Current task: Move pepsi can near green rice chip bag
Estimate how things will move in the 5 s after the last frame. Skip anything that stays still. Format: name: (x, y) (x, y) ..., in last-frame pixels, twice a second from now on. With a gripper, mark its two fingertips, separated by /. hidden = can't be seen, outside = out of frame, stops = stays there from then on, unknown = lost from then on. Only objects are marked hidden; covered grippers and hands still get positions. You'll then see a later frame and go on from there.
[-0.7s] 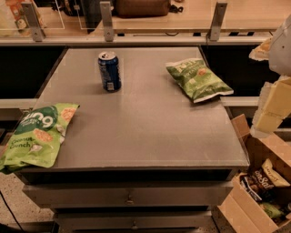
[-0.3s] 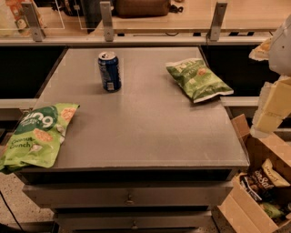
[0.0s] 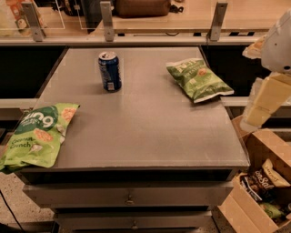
blue pepsi can: (110, 72) (110, 72) (110, 72) (110, 72) (110, 72) (110, 72) (110, 72) (108, 73) (105, 73) (103, 75) (101, 80)
robot gripper: (246, 128)/(244, 54) (216, 115)/(219, 51) (188, 105)/(195, 50) (161, 97)/(171, 49) (145, 95)/(156, 51) (131, 93)/(142, 52) (116, 89)/(127, 54) (102, 84)/(112, 57) (98, 80)/(106, 60) (95, 81)/(104, 61) (94, 87)/(102, 63)

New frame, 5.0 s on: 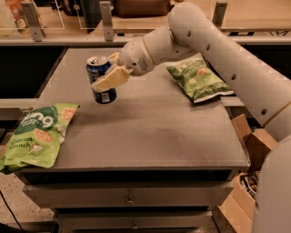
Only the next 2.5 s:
blue pepsi can: (101, 80) (92, 93) (83, 106) (75, 116) stops
robot gripper: (94, 87)/(102, 63) (87, 104)/(88, 72) (81, 121)/(75, 81) (81, 137)/(68, 86) (90, 140)/(76, 85) (95, 139)/(82, 86)

